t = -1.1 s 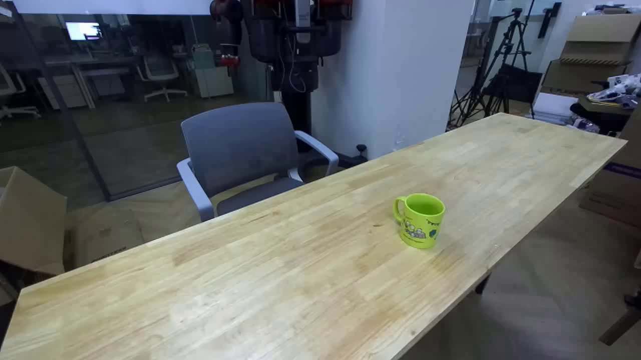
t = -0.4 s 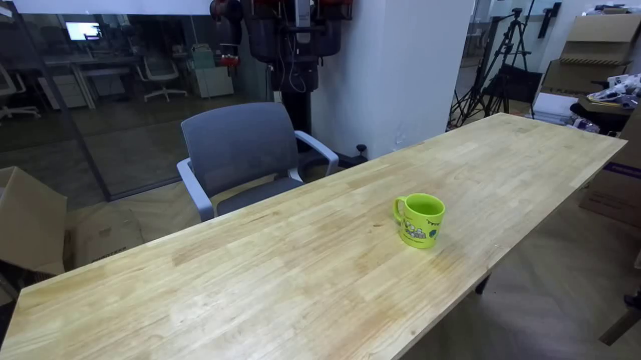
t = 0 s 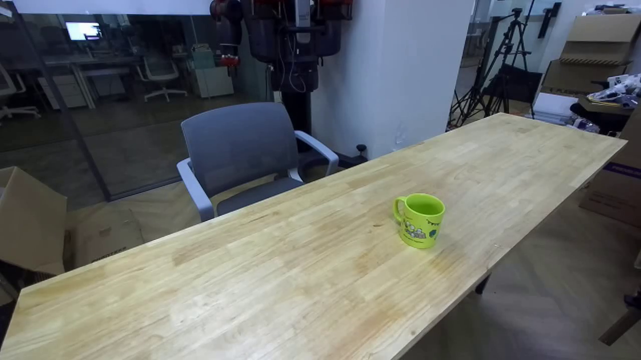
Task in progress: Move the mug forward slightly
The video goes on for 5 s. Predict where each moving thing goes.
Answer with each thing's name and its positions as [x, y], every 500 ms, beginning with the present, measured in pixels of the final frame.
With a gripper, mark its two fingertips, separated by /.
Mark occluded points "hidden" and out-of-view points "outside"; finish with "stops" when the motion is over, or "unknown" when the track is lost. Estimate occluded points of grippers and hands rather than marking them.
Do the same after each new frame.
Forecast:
gripper: outside [602, 53]/[564, 47] [543, 128]/[510, 139] [532, 136]/[502, 149] [502, 146]/[474, 158] [479, 173]/[455, 186] [460, 184]/[440, 199] [453, 185]/[433, 200] [445, 198]/[428, 212] [438, 208]/[431, 214] [435, 210]/[433, 211]

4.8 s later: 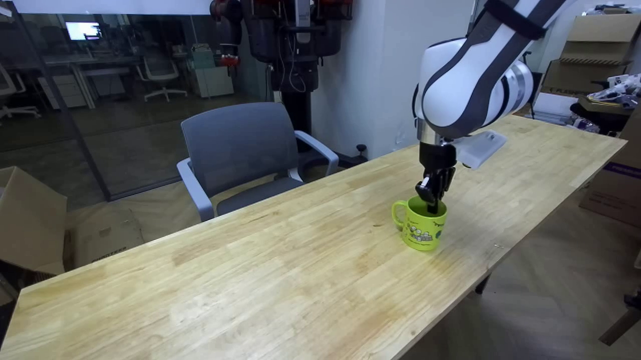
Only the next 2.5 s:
green mug: [422, 222] [422, 222] [410, 202] [409, 191] stops
gripper: [435, 210]/[433, 212] [435, 210]/[433, 212] [427, 195]/[424, 196] [427, 186]/[423, 186] stops

